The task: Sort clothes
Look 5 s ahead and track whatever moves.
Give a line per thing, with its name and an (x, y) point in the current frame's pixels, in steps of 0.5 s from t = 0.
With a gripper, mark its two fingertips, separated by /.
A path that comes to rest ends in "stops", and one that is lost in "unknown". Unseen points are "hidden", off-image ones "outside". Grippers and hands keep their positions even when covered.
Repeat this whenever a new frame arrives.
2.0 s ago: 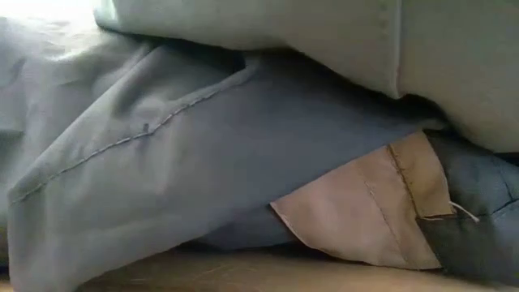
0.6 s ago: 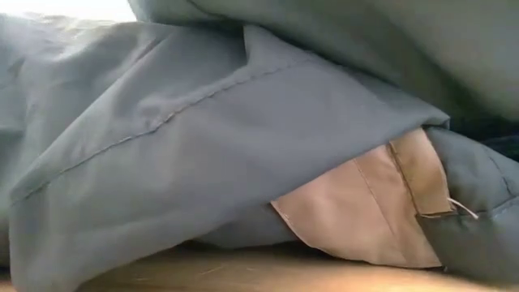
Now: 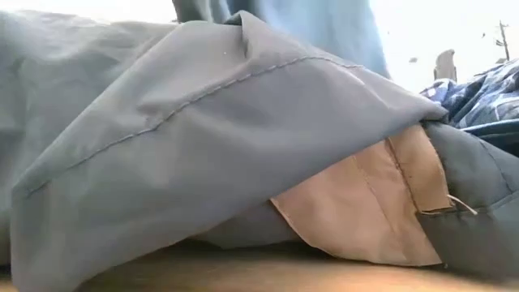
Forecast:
light blue-green garment: (284, 28) (272, 28) (296, 28) (302, 31) (308, 33) (293, 30) (219, 15) hidden (146, 8) (199, 12) (290, 19)

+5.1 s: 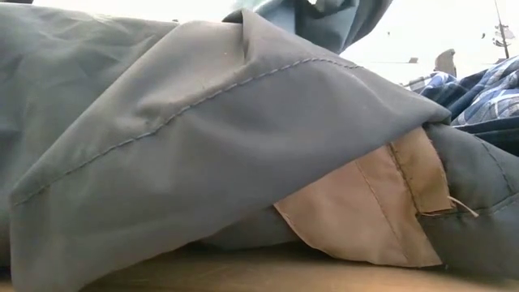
light blue-green garment: (308, 20) (401, 41) (381, 49) (347, 57) (312, 65) (300, 69) (292, 69) (304, 81) (307, 79) (311, 78) (285, 48)
blue plaid garment: (478, 99) (478, 99) (482, 99) (483, 99) (485, 99) (485, 99) (485, 99) (485, 99) (489, 98) (493, 96) (495, 96)
left gripper: outside (227, 24)/(239, 16) outside outside (255, 36)/(272, 34) (227, 36)/(243, 36) (178, 32)/(195, 32) (215, 53)/(235, 53) (218, 53)/(239, 53) (222, 53)/(242, 53) outside
right gripper: (304, 28)/(320, 32) outside outside outside outside (272, 41)/(288, 41) (264, 45)/(284, 45) (259, 53)/(280, 49) outside outside outside

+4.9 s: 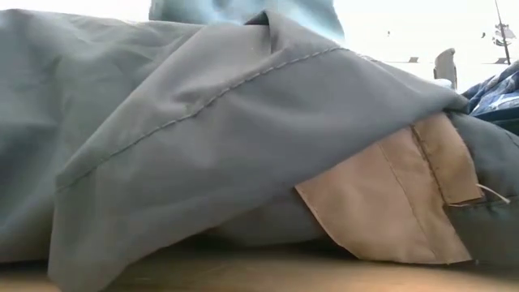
light blue-green garment: (280, 49) (308, 47) (320, 47) (324, 47) (328, 47) (328, 47) (332, 47) (323, 44) (274, 31) (219, 16) (231, 12)
left gripper: outside outside (142, 41)/(174, 36) (134, 45)/(174, 45) (122, 45)/(158, 45) (158, 53)/(199, 53) (244, 36)/(264, 17) (247, 32)/(264, 20) outside outside (211, 16)/(227, 16)
right gripper: outside (280, 16)/(296, 16) (288, 20)/(304, 20) (296, 20)/(312, 20) (296, 20)/(312, 20) (296, 20)/(312, 20) (300, 23)/(316, 23) (300, 23)/(316, 23) outside outside outside

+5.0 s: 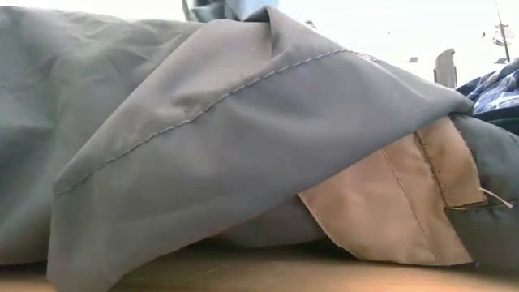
light blue-green garment: (231, 12) (251, 12) (264, 13) (272, 15) (284, 15) (294, 10) hidden hidden hidden hidden hidden
left gripper: (211, 16)/(227, 16) (227, 12)/(239, 12) (225, 31)/(243, 23) (214, 41)/(242, 34) (207, 45)/(235, 41) (204, 31)/(222, 23) outside outside outside outside outside
right gripper: outside outside outside outside outside outside (272, 36)/(300, 45) (267, 45)/(294, 53) (259, 59)/(285, 67) (251, 73)/(276, 81) (272, 85)/(296, 93)

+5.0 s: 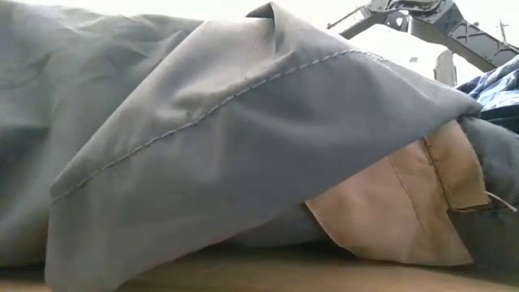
blue plaid garment: (495, 96) (495, 96) (495, 96) (495, 96) (495, 96) (495, 96) (495, 96) (495, 96) (495, 96) (462, 71) (431, 51)
left gripper: outside outside outside outside (132, 11)/(152, 11) (138, 8)/(150, 8) (144, 12)/(153, 13) outside outside outside outside
right gripper: (272, 85)/(296, 93) (259, 77)/(284, 85) (280, 41)/(308, 45) outside outside (350, 21)/(367, 18) (361, 57)/(390, 56) (381, 79)/(407, 79) (411, 97)/(442, 97) outside outside

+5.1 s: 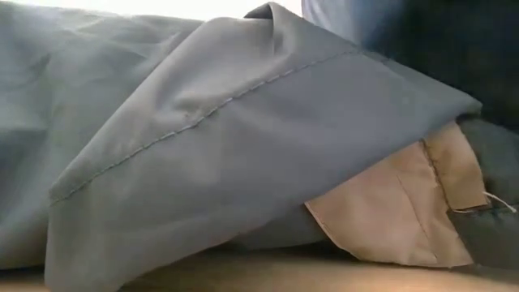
blue plaid garment: (426, 49) (426, 49) (414, 49) (414, 49) (414, 49) (413, 50) (411, 51) (402, 53) (364, 53) (349, 53) (349, 53)
left gripper: outside outside outside (199, 22)/(206, 19) (223, 26)/(241, 20) outside outside outside outside outside outside

